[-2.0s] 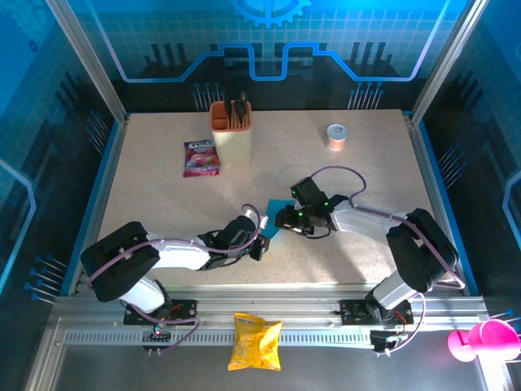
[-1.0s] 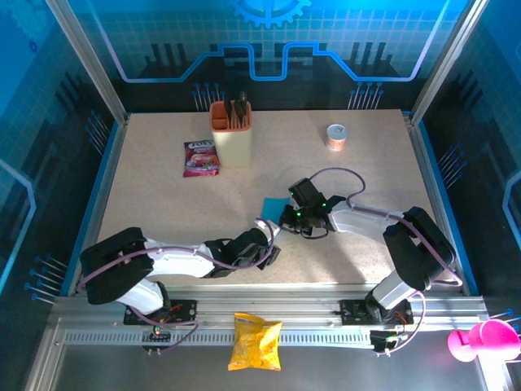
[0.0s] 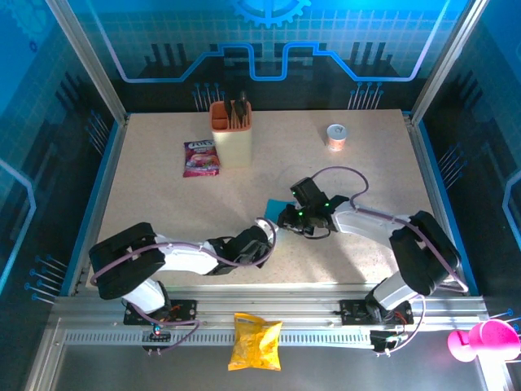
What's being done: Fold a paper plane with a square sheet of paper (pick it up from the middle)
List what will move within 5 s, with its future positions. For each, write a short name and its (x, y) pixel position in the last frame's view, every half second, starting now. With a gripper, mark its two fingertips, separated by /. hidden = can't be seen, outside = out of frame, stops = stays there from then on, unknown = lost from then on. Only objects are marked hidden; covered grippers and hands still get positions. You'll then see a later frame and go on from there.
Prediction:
robot's right gripper: (280, 224)/(286, 227) (284, 197)/(286, 198) (272, 206)/(273, 206) (272, 212)/(273, 212) (272, 213)/(273, 213) (271, 212)/(272, 212) (271, 212)/(271, 212) (271, 211)/(271, 211) (274, 200)/(274, 200) (267, 226)/(267, 226) (265, 228)/(266, 228)

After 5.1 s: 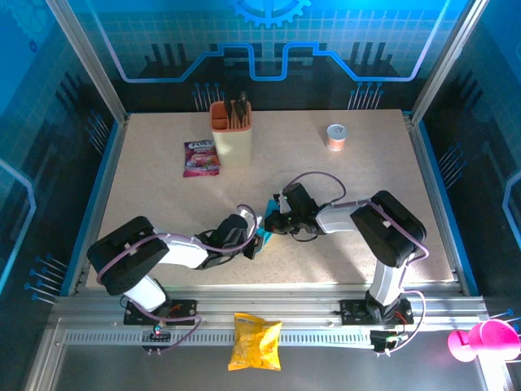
robot's left gripper: (261, 239)/(262, 239) (261, 233)/(261, 233) (266, 238)/(266, 238) (262, 236)/(262, 236) (256, 235)/(262, 237) (256, 238)/(262, 240) (253, 233)/(262, 236) (252, 230)/(263, 233) (263, 227)/(264, 227) (273, 231)/(274, 231) (272, 231)/(272, 231)
robot's right gripper: (265, 228)/(265, 228) (263, 227)/(263, 227) (262, 227)/(262, 227) (262, 227)/(262, 227) (262, 226)/(262, 226) (262, 226)/(262, 227) (259, 224)/(266, 226) (278, 210)/(290, 214) (285, 229)/(297, 234) (287, 232)/(294, 235) (292, 235)/(293, 235)

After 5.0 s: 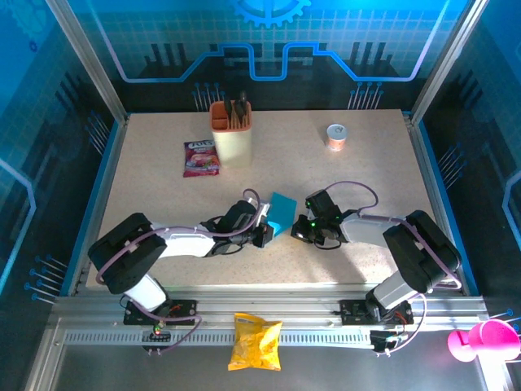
robot's left gripper: (272, 231)/(272, 231) (271, 235)/(271, 235) (269, 235)/(273, 236) (266, 230)/(277, 237) (264, 231)/(276, 241) (263, 230)/(276, 239) (261, 228)/(274, 237) (261, 228)/(272, 235) (265, 230)/(266, 230) (268, 229)/(268, 229) (270, 232)/(270, 232)
robot's right gripper: (292, 235)/(293, 235) (280, 229)/(291, 234) (287, 233)/(287, 234) (286, 233)/(287, 234) (279, 229)/(286, 233) (280, 230)/(283, 232) (275, 223)/(275, 223) (273, 221)/(273, 221) (270, 219)/(274, 221) (277, 210)/(288, 216) (278, 213)/(291, 219)

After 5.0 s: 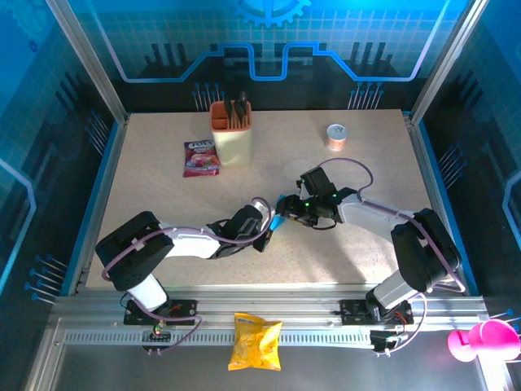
blue folded paper: (280, 214) (281, 215) (280, 215) (275, 213) (271, 211) (273, 212) (275, 213) (279, 214) (288, 218) stops
robot's left gripper: (270, 232)/(270, 232) (269, 234)/(269, 234) (269, 236)/(269, 236) (271, 234)/(271, 234) (265, 229)/(274, 235) (262, 226)/(272, 233) (264, 230)/(269, 233) (269, 232)/(269, 232) (276, 236)/(276, 236) (278, 240)/(278, 240) (278, 239)/(279, 240)
robot's right gripper: (278, 213)/(292, 219) (281, 207)/(296, 211) (276, 210)/(290, 216) (279, 215)/(280, 215) (279, 216)/(279, 216) (280, 216)/(280, 216) (280, 214)/(281, 214) (282, 213)/(283, 214) (284, 211)/(286, 212) (288, 193)/(290, 194) (285, 212)/(285, 212)

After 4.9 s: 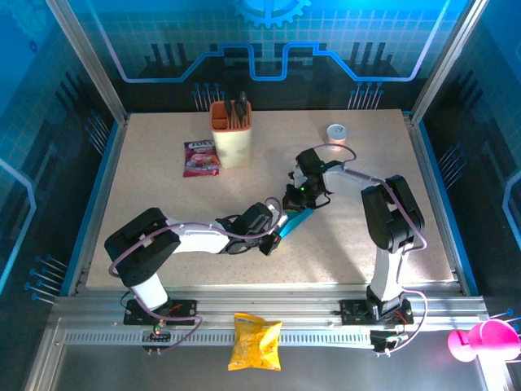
robot's right gripper: (284, 210)/(285, 210) (285, 215)/(286, 215) (285, 215)/(286, 215) (285, 215)/(285, 216) (284, 215)/(285, 216) (283, 215)/(284, 215) (289, 191)/(291, 191) (293, 227)/(299, 230) (294, 223)/(305, 229) (291, 228)/(292, 228) (285, 230)/(285, 230)

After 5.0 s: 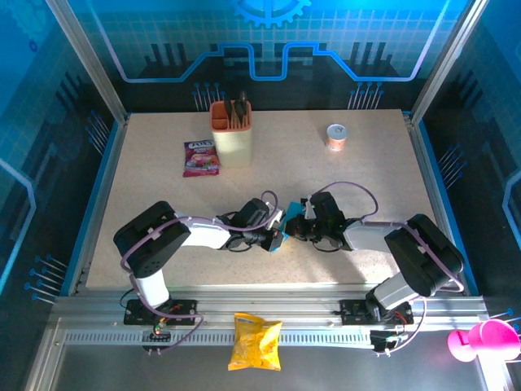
robot's left gripper: (282, 240)/(282, 240) (282, 240)/(283, 240) (268, 230)/(277, 233) (273, 239)/(282, 243) (274, 243)/(279, 247) (277, 244)/(277, 245) stops
robot's right gripper: (285, 230)/(285, 230) (285, 231)/(285, 231) (285, 232)/(285, 232) (285, 232)/(286, 232) (285, 231)/(286, 232) (288, 232)/(288, 232) (294, 229)/(295, 229) (287, 240)/(287, 240) (284, 242)/(284, 242) (284, 241)/(284, 241) (284, 236)/(284, 236)

